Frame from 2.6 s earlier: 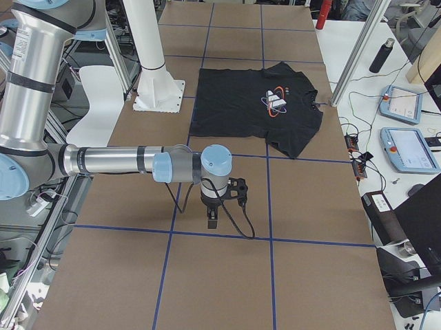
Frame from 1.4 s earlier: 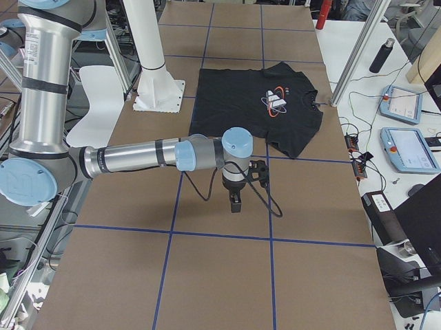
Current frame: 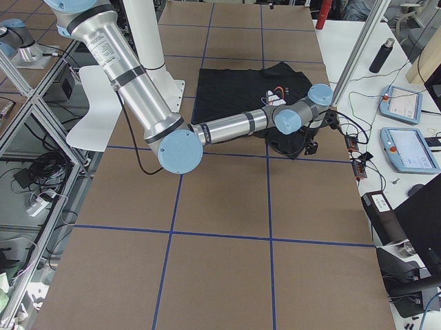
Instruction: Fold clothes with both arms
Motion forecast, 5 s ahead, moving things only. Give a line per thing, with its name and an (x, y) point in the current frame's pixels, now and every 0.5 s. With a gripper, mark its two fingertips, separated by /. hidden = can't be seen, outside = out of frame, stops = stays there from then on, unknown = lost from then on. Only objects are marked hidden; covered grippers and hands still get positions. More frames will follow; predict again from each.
robot's left gripper: (277, 5)/(272, 9) (275, 12)/(270, 16) (274, 13)/(269, 18) stops
robot's right gripper: (297, 138)/(306, 154) (297, 143)/(305, 157) (295, 147)/(301, 160) (294, 150)/(299, 160) (295, 153)/(297, 158) (294, 154)/(296, 158) (296, 154)/(297, 154) (303, 133)/(303, 134) (301, 107)/(301, 108) (295, 103)/(295, 103) (294, 103)/(294, 106)

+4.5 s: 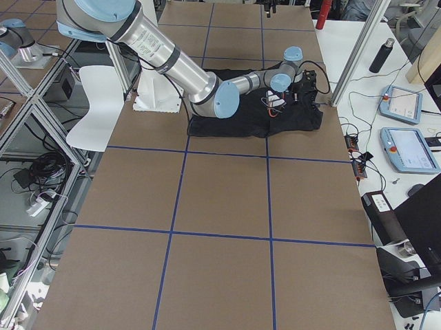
robot's left gripper: (274, 14)/(269, 18) (274, 16)/(268, 20) (279, 22)/(275, 27) (283, 39)/(281, 45) (285, 52)/(283, 59) (286, 58)/(285, 63) (285, 61)/(285, 65) stops
robot's right gripper: (296, 103)/(296, 103) (294, 103)/(294, 105) (296, 91)/(297, 103) (296, 102)/(300, 114) (294, 121)/(300, 135) stops

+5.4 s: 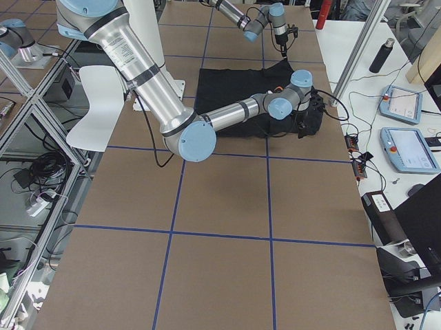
robot's left gripper: (286, 62)/(286, 62) (291, 65)/(291, 66) (287, 79)/(287, 79) (287, 79)/(289, 82) (280, 68)/(282, 74) (253, 59)/(253, 63) (226, 61)/(225, 65) (206, 64)/(205, 69) (202, 66)/(201, 72) (202, 68)/(201, 73) (202, 70)/(201, 73)
robot's right gripper: (293, 124)/(300, 137) (294, 123)/(300, 136) (293, 123)/(300, 137) (293, 123)/(300, 137) (288, 118)/(293, 132) (253, 116)/(255, 130) (214, 119)/(215, 133) (195, 118)/(196, 133) stops

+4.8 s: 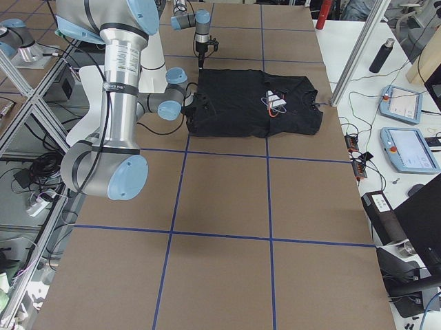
robot's left gripper: (202, 70)/(201, 73) (201, 70)/(201, 73) (201, 71)/(201, 71) (201, 71)/(201, 71) (201, 70)/(201, 70) (200, 70)/(200, 70) (200, 70)/(200, 70) (200, 70)/(200, 70) (200, 70)/(200, 70) (200, 68)/(200, 68) (194, 57)/(194, 57)
robot's right gripper: (194, 118)/(194, 132) (194, 118)/(194, 132) (194, 118)/(194, 132) (191, 122)/(191, 135) (188, 127)/(187, 139) (187, 129)/(187, 139) (189, 130)/(189, 137) (192, 131)/(192, 138) (193, 133)/(193, 135) (192, 131)/(192, 132) (181, 118)/(181, 119)

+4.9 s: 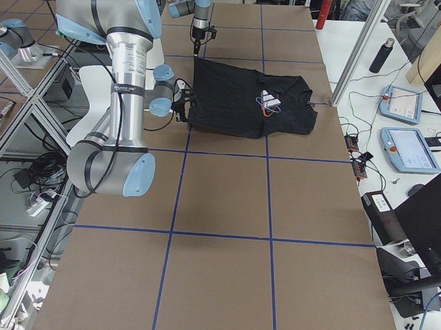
black T-shirt: (249, 101) (239, 98) (236, 97) (245, 98) (254, 99) (259, 100) (262, 101) (264, 102) stops
robot's left gripper: (195, 60)/(195, 60) (188, 44)/(188, 44) (201, 47)/(201, 47) (229, 49)/(229, 49) (249, 43)/(249, 43) (267, 47)/(267, 47) (280, 58)/(280, 58) (279, 65)/(279, 65) (281, 65)/(281, 65) (283, 62)/(283, 62) (283, 57)/(283, 62)
robot's right gripper: (184, 120)/(184, 121) (170, 110)/(170, 110) (183, 107)/(183, 107) (215, 107)/(215, 108) (240, 100)/(240, 101) (264, 101)/(264, 102) (281, 108)/(281, 108) (285, 121)/(285, 121) (286, 126)/(286, 127) (286, 128)/(286, 129) (287, 124)/(287, 129)

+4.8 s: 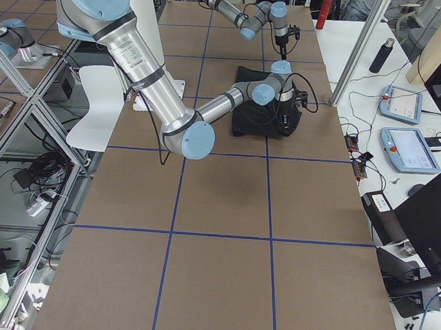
black T-shirt: (266, 104) (266, 104) (266, 105) (266, 105) (266, 105) (266, 105) (263, 100) (260, 94) (257, 87) (265, 80) (272, 73)
robot's left gripper: (284, 60)/(284, 63) (278, 51)/(276, 58) (261, 52)/(258, 58) (246, 63)/(243, 68) (243, 66)/(239, 70) (241, 68)/(239, 72) (240, 70)/(240, 71) (238, 64)/(238, 64) (250, 52)/(250, 52) (275, 49)/(275, 50) (292, 42)/(292, 42)
robot's right gripper: (287, 128)/(287, 130) (285, 117)/(286, 128) (278, 114)/(280, 127) (277, 114)/(278, 127) (276, 113)/(278, 127) (276, 113)/(278, 127) (276, 113)/(278, 127) (275, 112)/(277, 125) (274, 110)/(275, 123) (273, 109)/(275, 122) (272, 107)/(274, 120)

